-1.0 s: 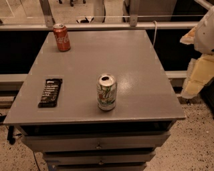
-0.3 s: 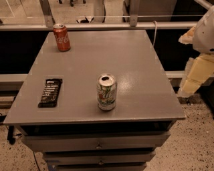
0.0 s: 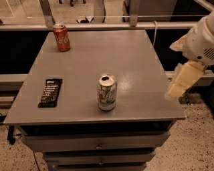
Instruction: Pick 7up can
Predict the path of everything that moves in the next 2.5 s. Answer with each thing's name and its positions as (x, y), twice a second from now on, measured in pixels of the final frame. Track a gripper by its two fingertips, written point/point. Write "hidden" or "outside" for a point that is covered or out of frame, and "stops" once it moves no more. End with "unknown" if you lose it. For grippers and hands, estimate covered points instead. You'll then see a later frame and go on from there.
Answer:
green and white 7up can: (107, 92) (107, 92) (105, 93) (103, 95) (101, 96) (108, 89)
robot gripper: (169, 98)/(171, 47) (133, 99)/(143, 54) (113, 101)/(125, 63) (102, 103)/(112, 73) (90, 106)/(100, 83) (99, 96)/(108, 76)

